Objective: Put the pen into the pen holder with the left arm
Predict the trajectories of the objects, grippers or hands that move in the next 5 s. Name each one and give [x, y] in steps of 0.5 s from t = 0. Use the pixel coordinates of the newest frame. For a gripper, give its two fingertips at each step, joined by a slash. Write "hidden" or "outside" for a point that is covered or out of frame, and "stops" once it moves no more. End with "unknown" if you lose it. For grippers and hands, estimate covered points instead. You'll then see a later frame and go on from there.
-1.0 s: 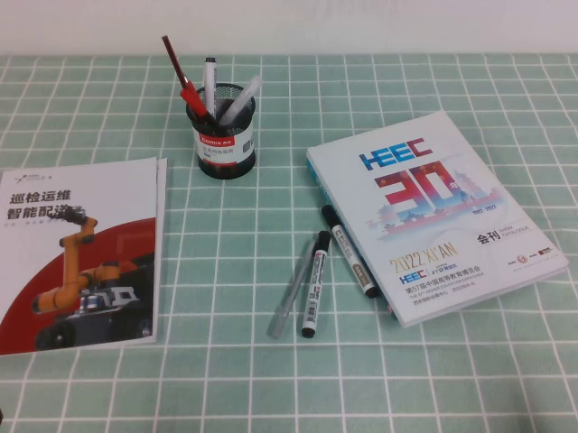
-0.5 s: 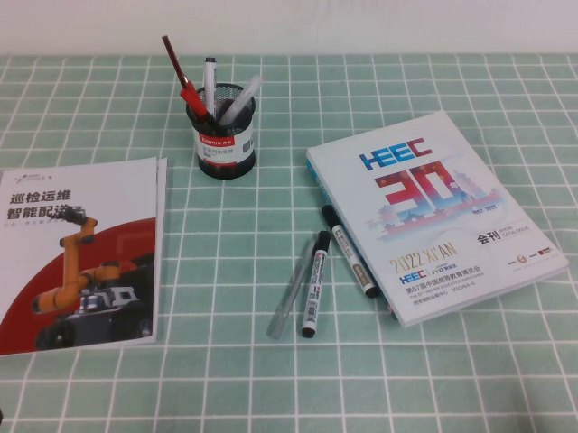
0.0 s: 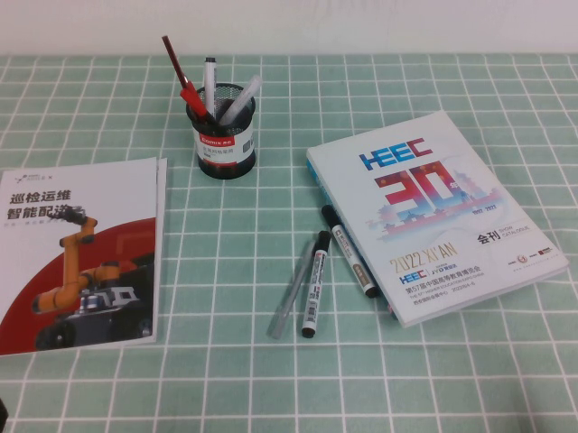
translucent gray pen: [294, 287] [294, 287] [294, 287] [294, 287] [294, 287] [294, 287] [294, 287] [292, 286] [288, 283] [300, 213] [322, 102]
robot's left gripper: outside outside outside [83, 319]/[83, 319] [177, 282]/[177, 282] [279, 258]/[279, 258] [296, 258]/[298, 258] [288, 267]/[303, 275] [286, 275]/[300, 283] [290, 275]/[293, 277] [330, 95]/[334, 96]

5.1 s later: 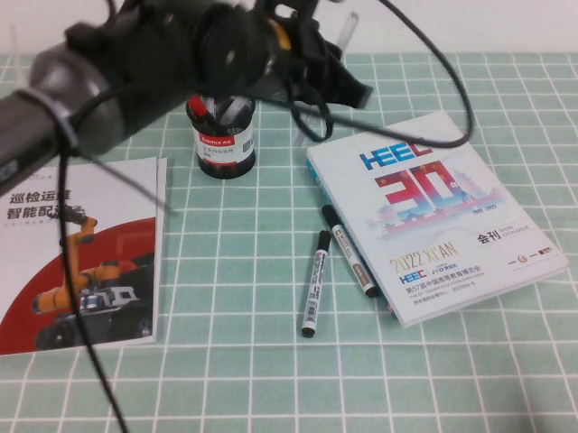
translucent gray pen: [327, 79] [294, 76] [261, 73] [228, 70] hidden [228, 115] stops
robot's left gripper: [327, 73]/[331, 75] [246, 38]/[250, 39] [226, 50]/[230, 51] [227, 66]/[231, 66] [209, 68]/[233, 71] [187, 1]/[203, 2] [90, 13]/[90, 13] [14, 253]/[14, 253] outside outside outside

